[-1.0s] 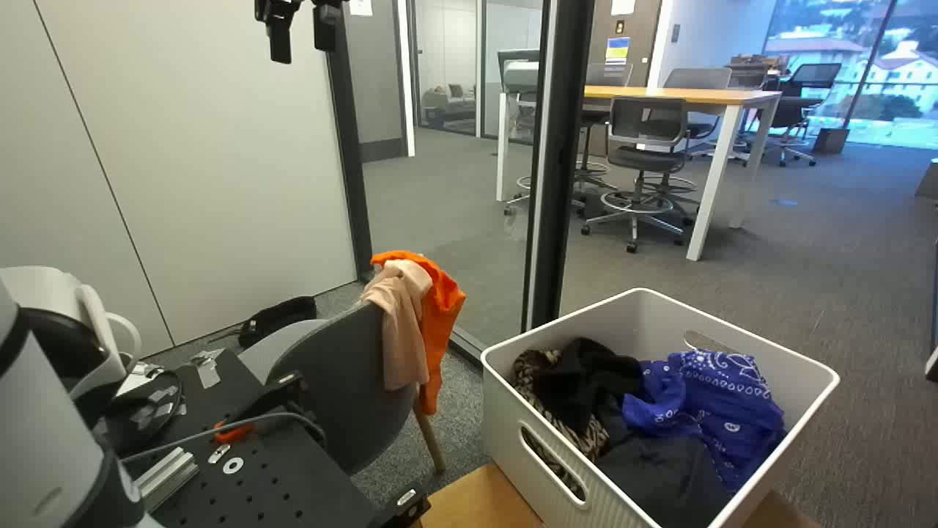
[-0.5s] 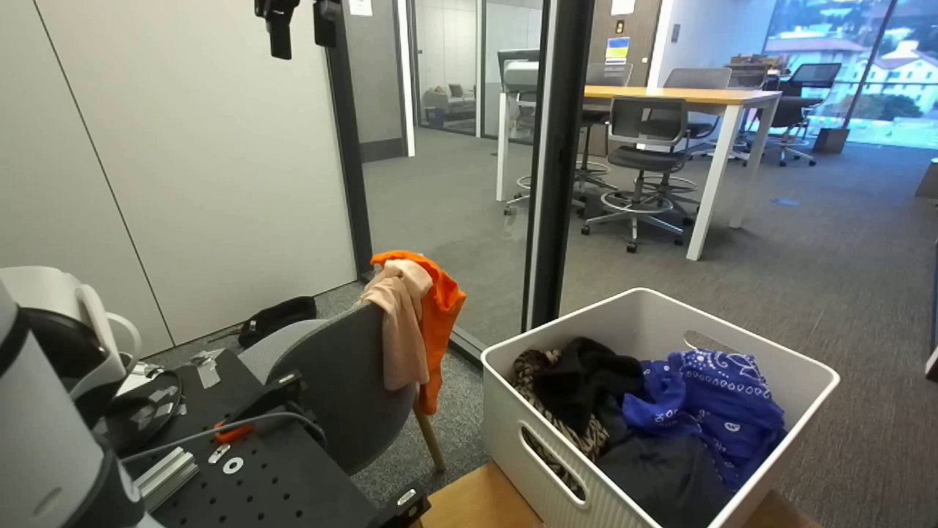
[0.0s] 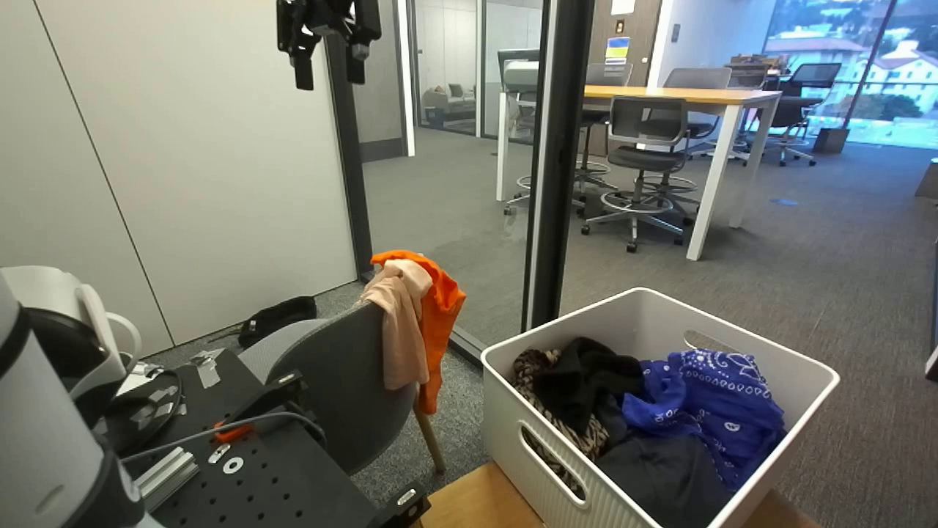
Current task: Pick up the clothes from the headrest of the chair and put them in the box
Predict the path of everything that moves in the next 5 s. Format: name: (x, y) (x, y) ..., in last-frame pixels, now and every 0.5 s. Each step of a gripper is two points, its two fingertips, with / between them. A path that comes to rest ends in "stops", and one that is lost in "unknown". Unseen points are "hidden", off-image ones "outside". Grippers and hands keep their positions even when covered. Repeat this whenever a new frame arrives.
gripper: (357, 83)/(309, 90) (379, 149)/(329, 151) (399, 188)/(349, 186) (419, 215)/(372, 212) (422, 237)/(377, 233) (428, 255)/(385, 249) (432, 260)/(389, 254) (433, 262)/(391, 255) (430, 264)/(394, 259) (421, 266)/(409, 264) (419, 263)/(414, 262)

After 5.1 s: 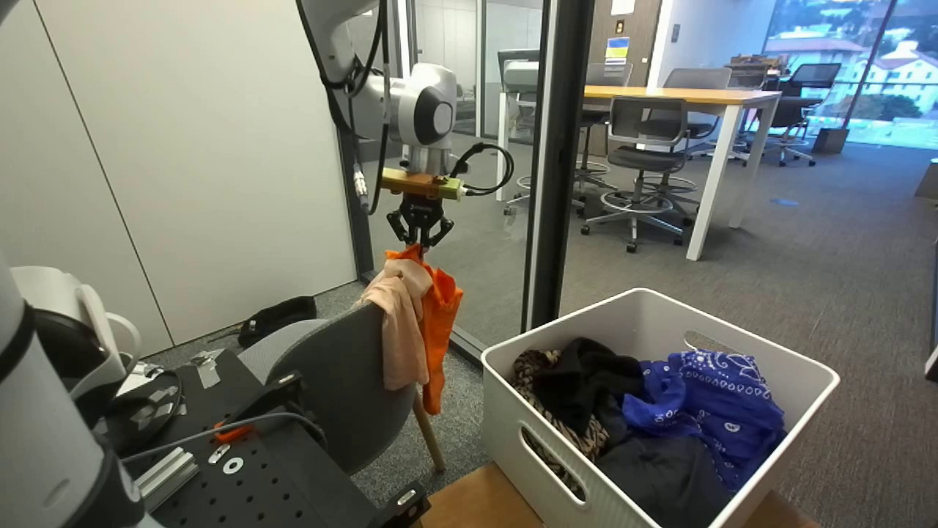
orange garment: (434, 314) (459, 300) (494, 282) (531, 254) (584, 234) (633, 291) (626, 392) (618, 409) (610, 426) (603, 437) (602, 434)
peach garment: (400, 318) (406, 314) (436, 290) (470, 264) (517, 265) (562, 310) (580, 379) (572, 394) (565, 408) (559, 418) (558, 417)
gripper: (419, 263)/(414, 262) (455, 245)/(450, 245) (488, 217)/(483, 216) (526, 177)/(520, 177) (601, 138)/(595, 140) (658, 189)/(654, 189) (608, 299)/(607, 295) (572, 360)/(573, 356) (557, 386)/(557, 381) (549, 388)/(550, 371) (514, 361)/(512, 329)

